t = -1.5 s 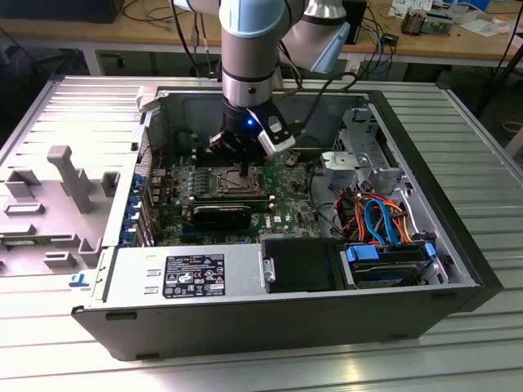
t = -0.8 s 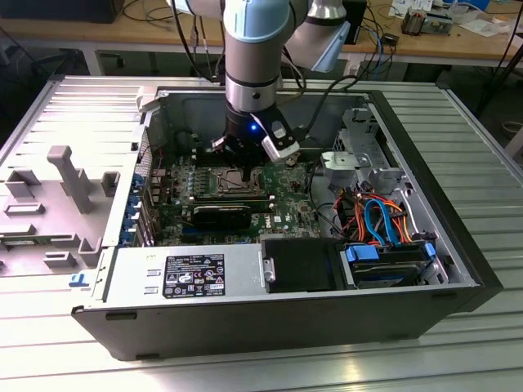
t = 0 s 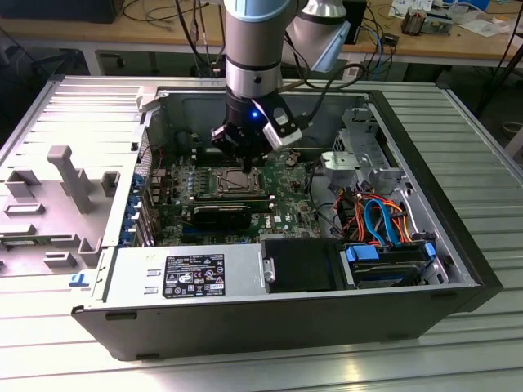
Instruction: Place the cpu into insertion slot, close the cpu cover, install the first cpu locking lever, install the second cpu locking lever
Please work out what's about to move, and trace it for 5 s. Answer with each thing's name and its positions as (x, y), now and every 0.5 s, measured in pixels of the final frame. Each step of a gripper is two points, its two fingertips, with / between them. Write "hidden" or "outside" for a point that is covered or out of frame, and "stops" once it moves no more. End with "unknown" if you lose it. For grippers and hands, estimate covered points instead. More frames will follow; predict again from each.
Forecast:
gripper: (246, 169)/(246, 169) (246, 168)/(246, 168) (246, 168)/(246, 168) (247, 170)/(246, 170) (247, 173)/(247, 173) (245, 178)/(245, 178) (244, 179)/(244, 179) (241, 182)/(240, 182) (235, 183)/(235, 183) (229, 184)/(229, 184) (226, 185)/(226, 185)

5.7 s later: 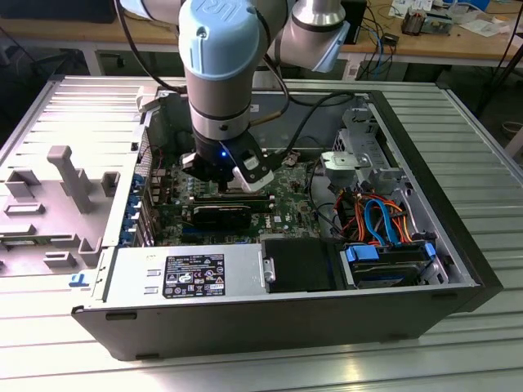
gripper: (223, 185)/(223, 185) (222, 187)/(222, 187) (221, 189)/(221, 189) (217, 191)/(217, 191) stops

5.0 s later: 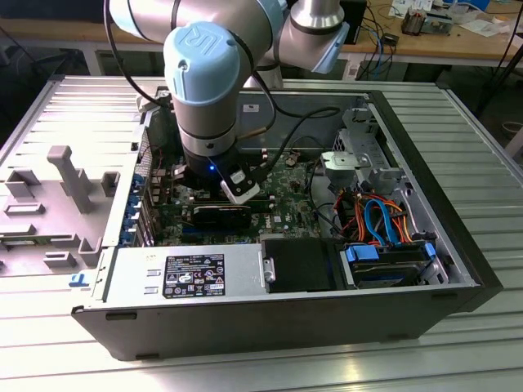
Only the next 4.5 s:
gripper: (215, 193)/(214, 193) (215, 192)/(214, 192) (215, 191)/(214, 191) (221, 187)/(221, 187) (225, 180)/(224, 180) (226, 178)/(226, 178) (226, 177)/(226, 177) (229, 174)/(229, 174) (231, 168)/(231, 168) (231, 165)/(231, 165)

